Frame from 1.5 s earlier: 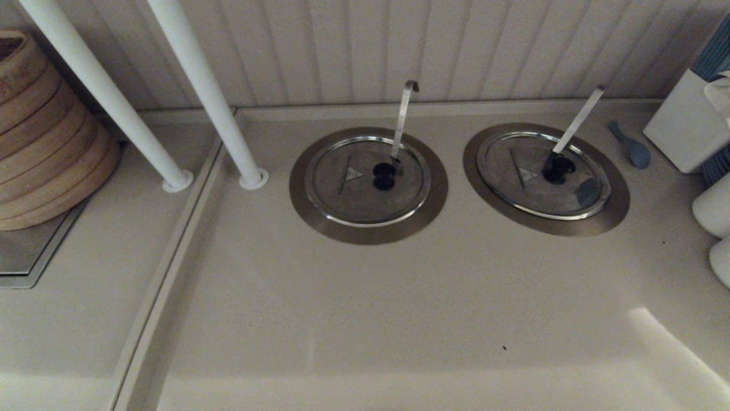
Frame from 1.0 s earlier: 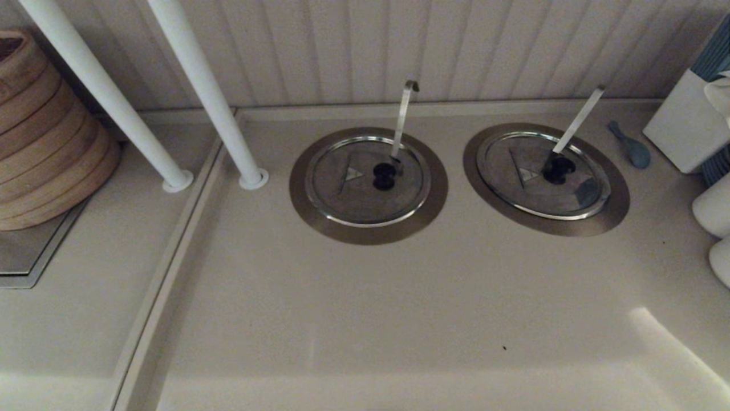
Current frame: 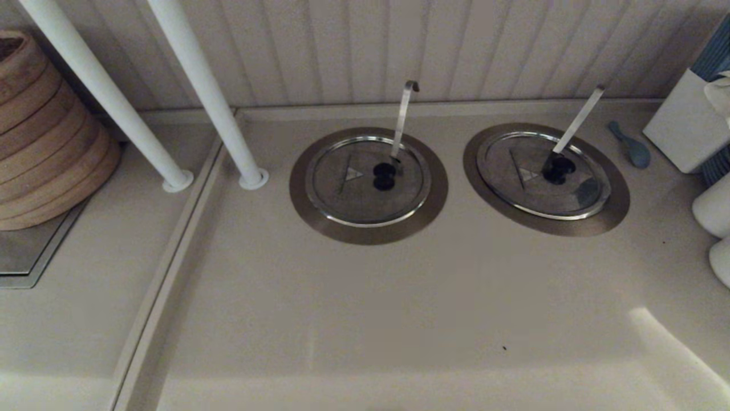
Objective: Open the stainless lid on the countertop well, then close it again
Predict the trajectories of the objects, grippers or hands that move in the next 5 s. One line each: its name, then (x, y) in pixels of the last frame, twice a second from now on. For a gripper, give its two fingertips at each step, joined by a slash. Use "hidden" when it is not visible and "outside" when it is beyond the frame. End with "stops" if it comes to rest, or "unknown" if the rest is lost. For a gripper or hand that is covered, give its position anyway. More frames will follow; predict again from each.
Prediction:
robot's right gripper: outside outside outside (622, 120)/(685, 123) (577, 119)/(627, 126) (569, 123)/(609, 135) (559, 135)/(597, 145) (552, 144)/(589, 153) (547, 152)/(584, 161) (541, 157)/(577, 165) (529, 153)/(564, 162)

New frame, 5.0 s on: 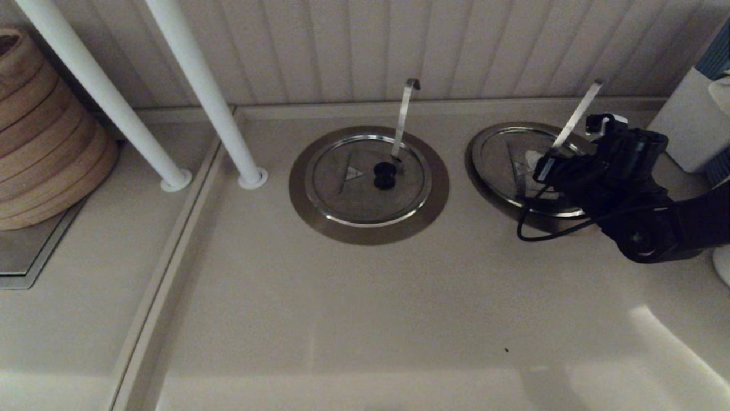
robot's right gripper: (529, 153)/(564, 162) (534, 147)/(570, 156) (542, 152)/(578, 160) (548, 165)/(587, 168) (542, 184)/(582, 182) (539, 180)/(579, 179) (547, 165)/(587, 168) (538, 162)/(575, 169) (534, 155)/(569, 164) (534, 153)/(569, 163) (536, 149)/(571, 159)

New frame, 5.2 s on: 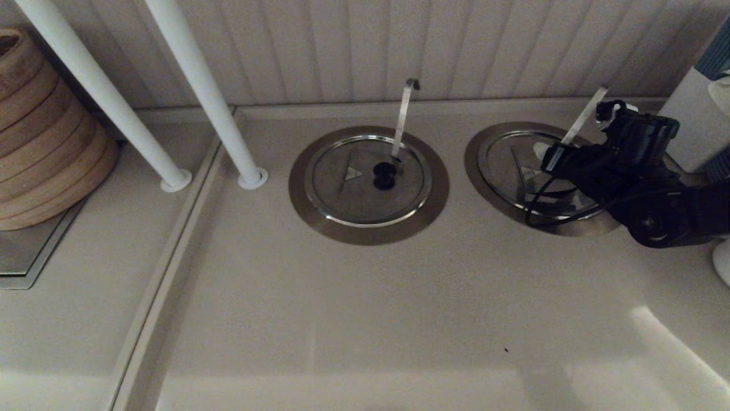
hinged stainless lid with black knob: (542, 171) (540, 168) (537, 166) (535, 165) (533, 163) (529, 162) (527, 161) (521, 160) (516, 163) (511, 167) (509, 169)
steel ladle with hooked handle: (577, 124) (575, 127) (574, 128) (573, 130) (571, 131) stops
robot's right gripper: (537, 146)/(572, 156) (540, 134)/(576, 144) (536, 129)/(573, 140) (535, 130)/(572, 140) (528, 125)/(565, 136) (520, 124)/(558, 135) (514, 121)/(552, 132) (504, 121)/(543, 131) (489, 125)/(528, 135) (486, 117)/(525, 128) (515, 98)/(558, 110)

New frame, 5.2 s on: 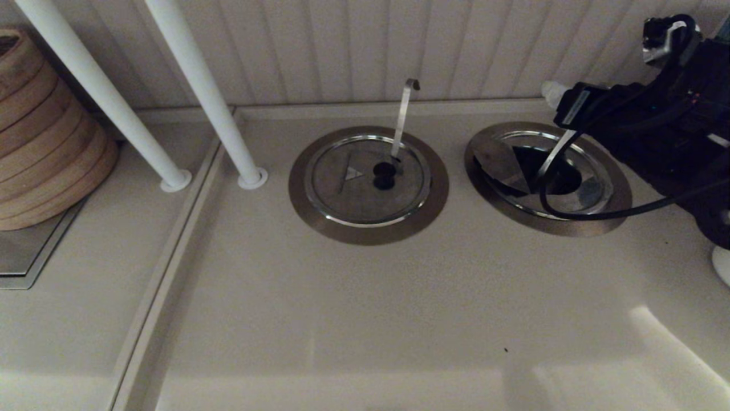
robot's right gripper: (544, 89)/(588, 99) (543, 96)/(588, 97) (561, 112)/(605, 112) (572, 109)/(615, 112) (559, 119)/(598, 124) (548, 125)/(586, 130) (551, 123)/(590, 129) (551, 123)/(590, 130) (559, 126)/(587, 131) (575, 124)/(576, 124) (575, 114)/(576, 114)

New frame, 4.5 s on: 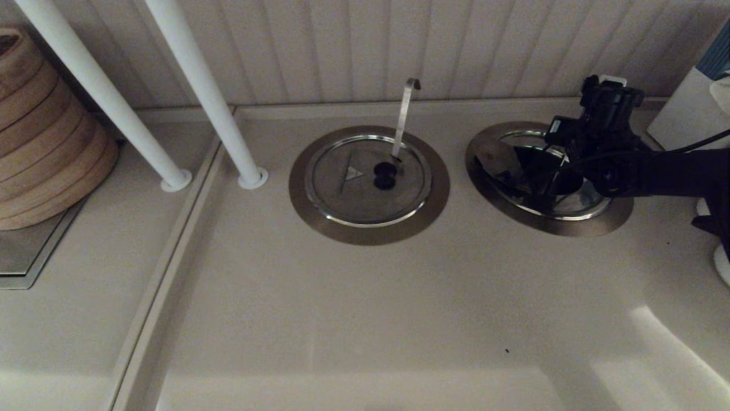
steel ladle with hooked handle: (573, 139) (573, 129) (573, 119) (567, 127) (582, 131) (586, 129) (579, 126) (594, 123) (600, 130) (586, 123) (584, 122)
robot's right gripper: (575, 124)/(576, 124) (576, 112)/(577, 112) (581, 94)/(582, 94) (571, 106)/(572, 106) (580, 117)/(581, 117) (587, 112)/(588, 112) (581, 109)/(582, 109) (597, 109)/(598, 109) (602, 114)/(603, 114) (595, 102)/(596, 103) (583, 106)/(584, 106)

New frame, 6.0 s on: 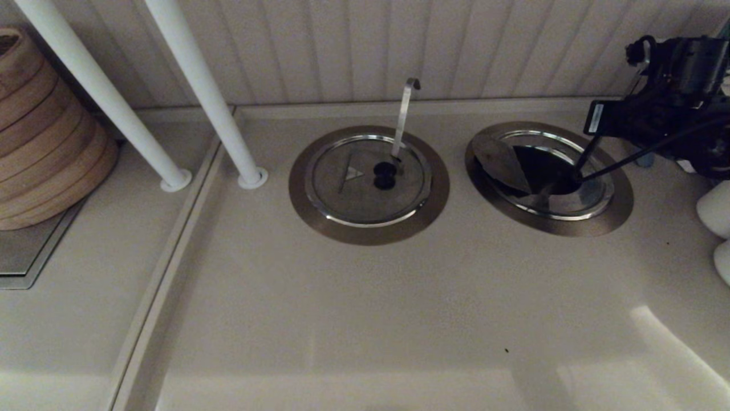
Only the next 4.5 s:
steel ladle with hooked handle: (603, 128) (585, 132) (574, 143) stops
robot's right gripper: (605, 113)/(606, 113) (584, 118)/(585, 118) (568, 130)/(578, 131) (551, 122)/(586, 129) (552, 118)/(591, 125) (563, 123)/(610, 125) (514, 152)/(562, 139) (489, 164)/(535, 146) (472, 191)/(514, 170) (477, 187)/(518, 168)

